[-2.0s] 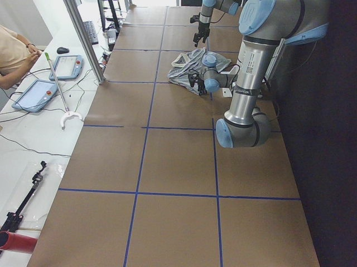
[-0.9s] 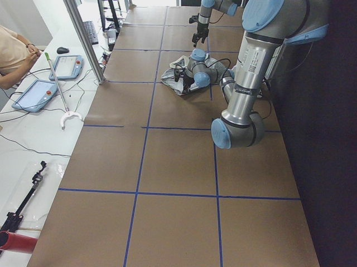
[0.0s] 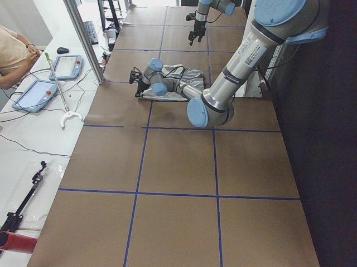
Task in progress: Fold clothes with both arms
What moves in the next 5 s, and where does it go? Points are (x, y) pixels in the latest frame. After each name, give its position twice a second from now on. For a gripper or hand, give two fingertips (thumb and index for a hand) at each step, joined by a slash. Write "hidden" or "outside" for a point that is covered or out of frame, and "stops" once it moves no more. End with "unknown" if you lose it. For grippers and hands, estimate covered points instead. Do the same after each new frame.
robot's left gripper: (137, 97)/(138, 96) (137, 99)/(138, 92) (147, 99)/(148, 91) (149, 99)/(150, 91) (150, 99)/(151, 91) (151, 99)/(152, 91) (152, 98)/(153, 90) stops
robot's right gripper: (192, 47)/(200, 44) (188, 53)/(196, 50) (185, 65)/(191, 60) (190, 75)/(192, 67) (196, 77)/(196, 69) (199, 79)/(199, 70) (200, 75)/(199, 67) (202, 68)/(200, 59) (197, 71)/(195, 63) (193, 78)/(192, 70) (190, 79)/(188, 70)

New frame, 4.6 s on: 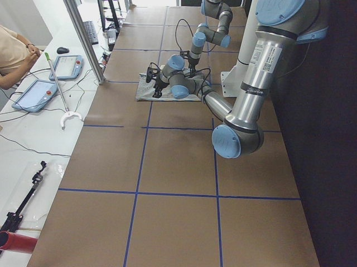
robot's right gripper: (192, 79)/(191, 70) (190, 79)/(188, 70) (189, 80)/(188, 71) (189, 80)/(188, 71) (187, 78)/(186, 69) (187, 72)/(186, 63) (186, 67)/(185, 58) (176, 72)/(175, 64) (170, 80)/(170, 72) (169, 80)/(169, 71) (169, 72)/(169, 64)

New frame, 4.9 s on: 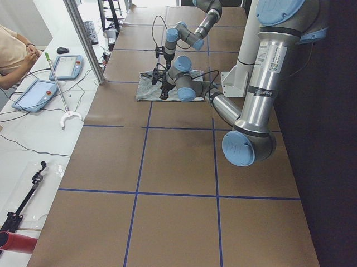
robot's right gripper: (169, 75)/(169, 67) (169, 67)/(168, 59) (165, 69)/(165, 61) (157, 76)/(158, 68) (152, 73)/(153, 65) (151, 67)/(152, 59) (170, 65)/(174, 60) (186, 70)/(191, 66) (193, 73)/(198, 69) (196, 74)/(201, 70) (197, 74)/(201, 71)

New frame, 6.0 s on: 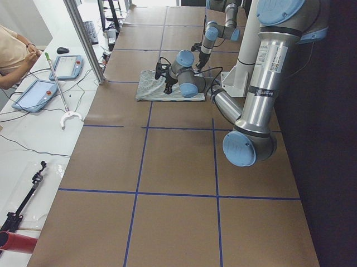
robot's left gripper: (165, 92)/(166, 83) (167, 90)/(167, 81) (183, 90)/(181, 81) (195, 98)/(193, 90) (199, 102)/(197, 95) (201, 102)/(199, 95) (205, 102)/(203, 96) (205, 101)/(204, 98) (206, 95)/(206, 95) (215, 83)/(215, 82) (195, 77)/(195, 77)
robot's right gripper: (200, 73)/(200, 73) (201, 73)/(201, 73) (201, 71)/(201, 71) (201, 71)/(202, 71) (202, 71)/(202, 71) (202, 71)/(202, 71) (202, 71)/(202, 71) (201, 71)/(202, 71) (202, 70)/(202, 70) (205, 61)/(206, 61) (189, 58)/(189, 58)

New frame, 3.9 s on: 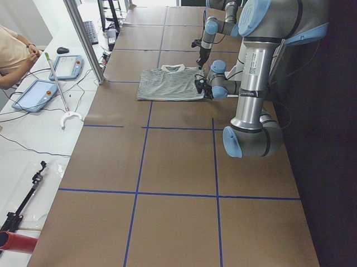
robot's left gripper: (205, 98)/(205, 97) (214, 86)/(214, 86) (203, 77)/(203, 77) (180, 82)/(180, 82) (160, 92)/(160, 91) (143, 100)/(144, 94) (150, 89)/(150, 89) (166, 83)/(166, 83) (168, 84)/(168, 83) (153, 86)/(153, 86) (137, 86)/(137, 86)
robot's right gripper: (201, 71)/(202, 70) (205, 64)/(205, 64) (195, 58)/(196, 58) (174, 62)/(175, 61) (156, 71)/(157, 71) (141, 69)/(147, 66) (143, 60)/(151, 56) (147, 52)/(154, 49) (149, 51)/(155, 47) stops

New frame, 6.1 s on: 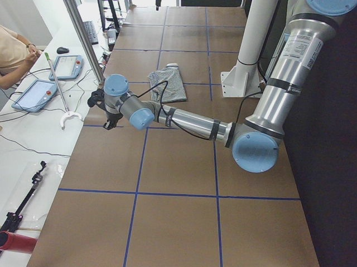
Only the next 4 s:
human hand on the left: (34, 52)/(38, 54) (35, 52)/(39, 53) (34, 52)/(39, 54) (34, 53)/(39, 53) (34, 53)/(39, 53) (34, 52)/(38, 53) (34, 52)/(38, 54) (31, 51)/(35, 52) (25, 47)/(28, 49)
robot's left gripper: (114, 127)/(115, 126) (131, 162)/(136, 153) (150, 192)/(156, 173) (150, 193)/(156, 175) (150, 187)/(158, 169) (155, 187)/(161, 169) (153, 187)/(160, 169) (153, 187)/(160, 169) (158, 186)/(165, 168)
robot's right gripper: (159, 14)/(161, 10) (173, 7)/(174, 3) (177, 8)/(178, 4) (179, 8)/(179, 4) (182, 9)/(182, 6) stops

